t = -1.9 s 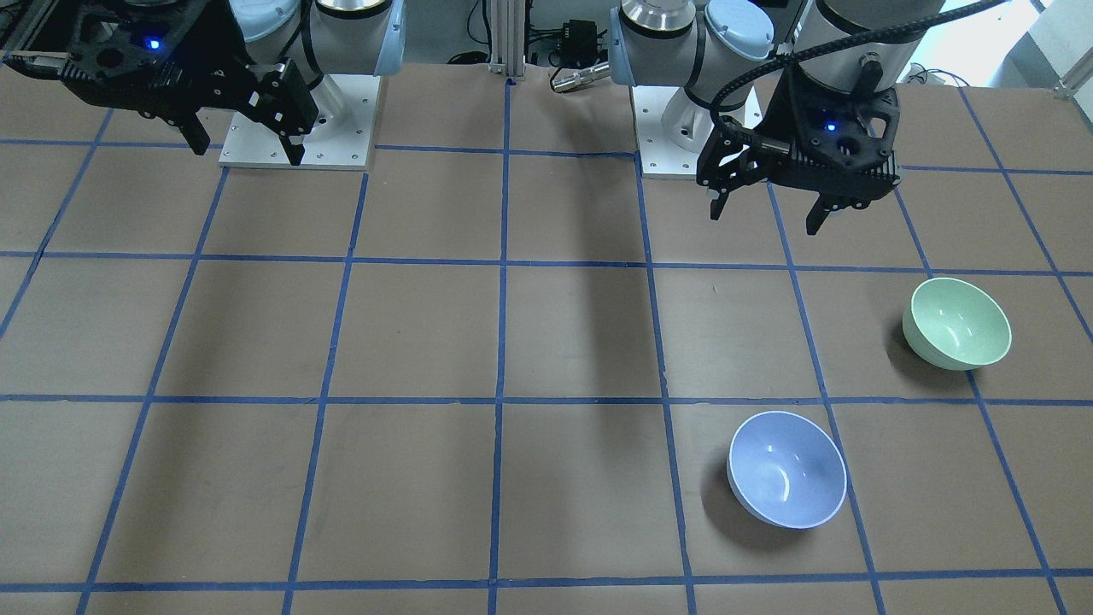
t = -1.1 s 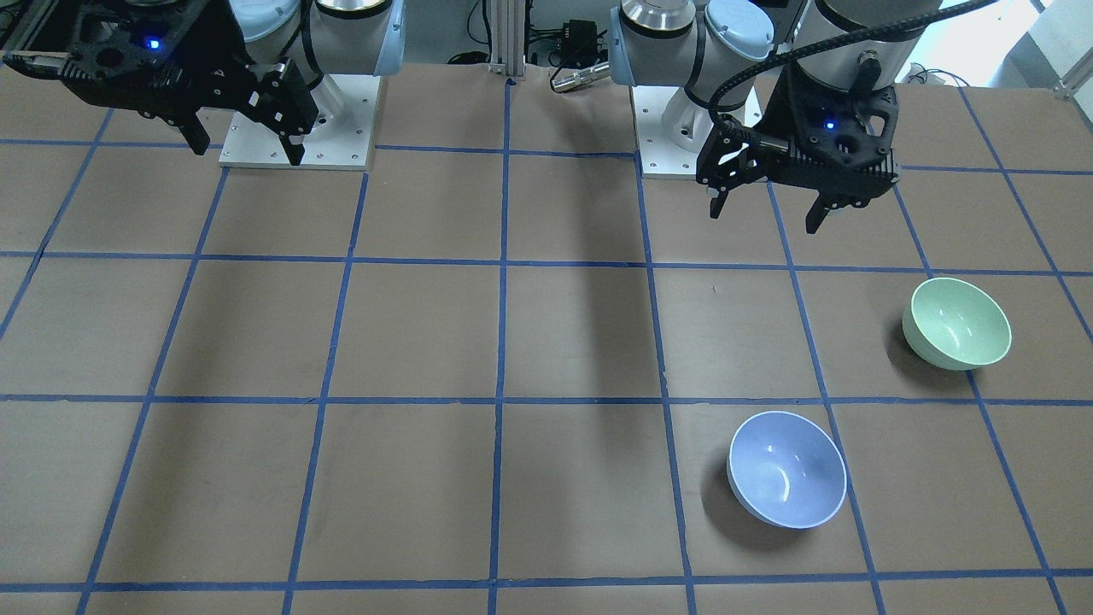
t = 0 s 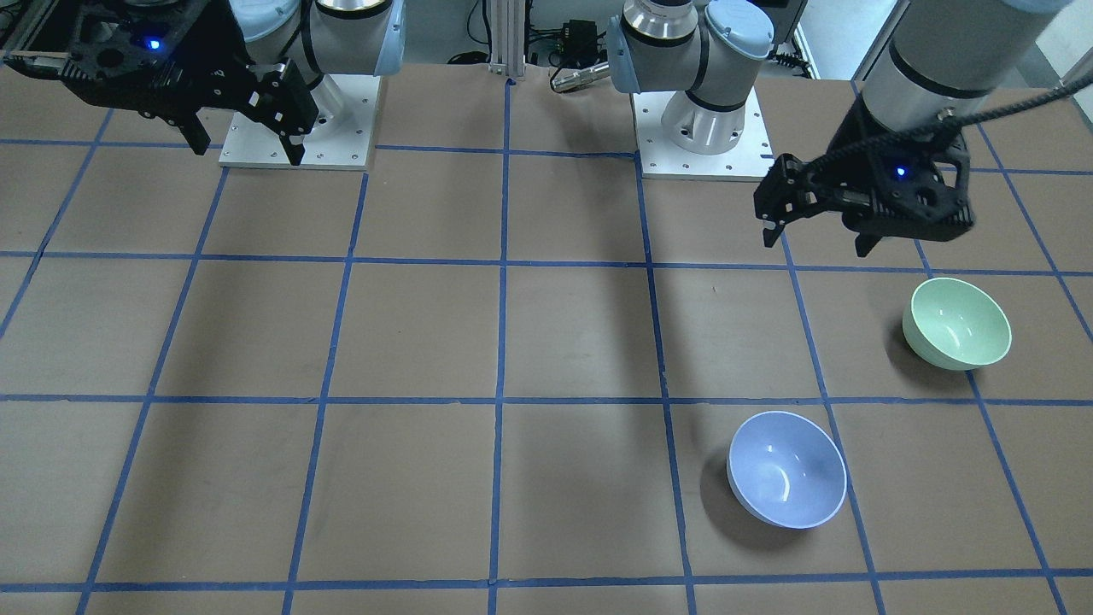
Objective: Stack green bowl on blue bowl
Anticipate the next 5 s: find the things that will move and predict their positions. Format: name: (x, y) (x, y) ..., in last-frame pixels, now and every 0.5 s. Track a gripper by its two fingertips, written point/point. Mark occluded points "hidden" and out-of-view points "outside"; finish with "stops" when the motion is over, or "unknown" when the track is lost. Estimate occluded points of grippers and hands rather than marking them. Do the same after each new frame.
robot's left gripper: (852, 252)/(768, 243) (931, 298)/(859, 293) (993, 313)/(928, 311) (1031, 322)/(972, 322) (1043, 331)/(990, 329) (1024, 347)/(975, 343) (1005, 346)/(958, 338) (988, 335)/(943, 327) (987, 334)/(945, 327) (967, 334)/(955, 332) (967, 333)/(958, 332)

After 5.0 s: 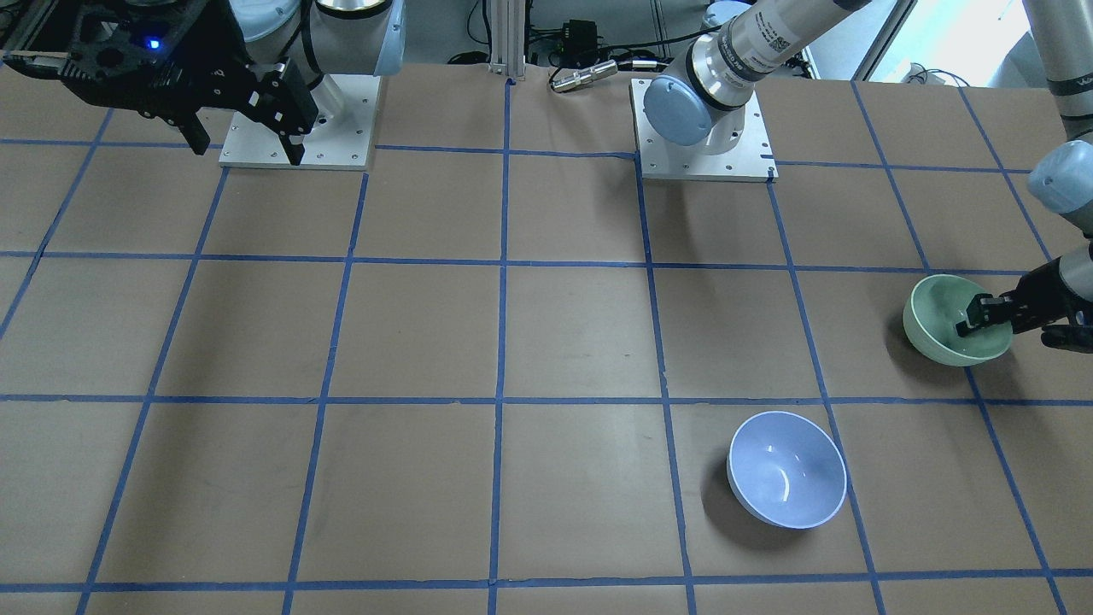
green bowl: (958, 319) (955, 319) (963, 321) (971, 322) (965, 331) (934, 351) (904, 372) (877, 398) (851, 426) (834, 442) (822, 451)
robot's left gripper: (967, 333)/(958, 332) (971, 334)/(963, 333) (975, 333)/(970, 333) (998, 334)/(992, 333) (999, 336)/(993, 335) (969, 355)/(963, 353) (931, 386)/(926, 384) (913, 409)/(907, 408) (880, 428)/(875, 428) (856, 444)/(851, 445) (845, 451)/(840, 452)

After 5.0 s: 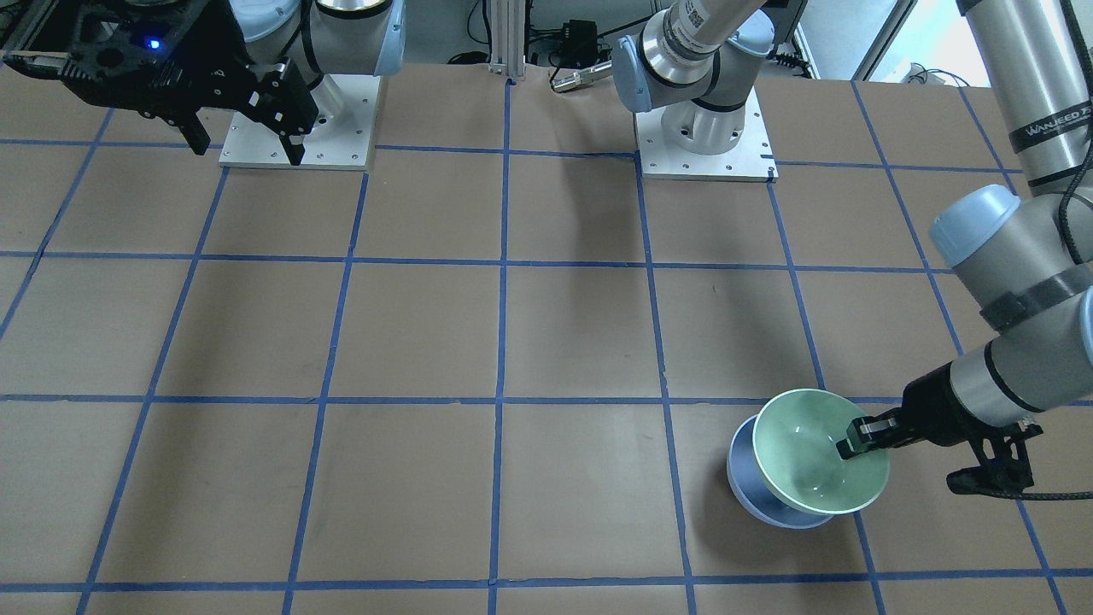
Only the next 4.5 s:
green bowl: (821, 451) (812, 448) (803, 455) (794, 465) stops
robot's left gripper: (845, 451)/(840, 452) (836, 448)/(831, 449) (844, 444)/(819, 447) (871, 434)/(818, 440) (869, 385)/(799, 392) (816, 316)/(736, 318) (799, 262)/(714, 260) (794, 253)/(709, 250) stops

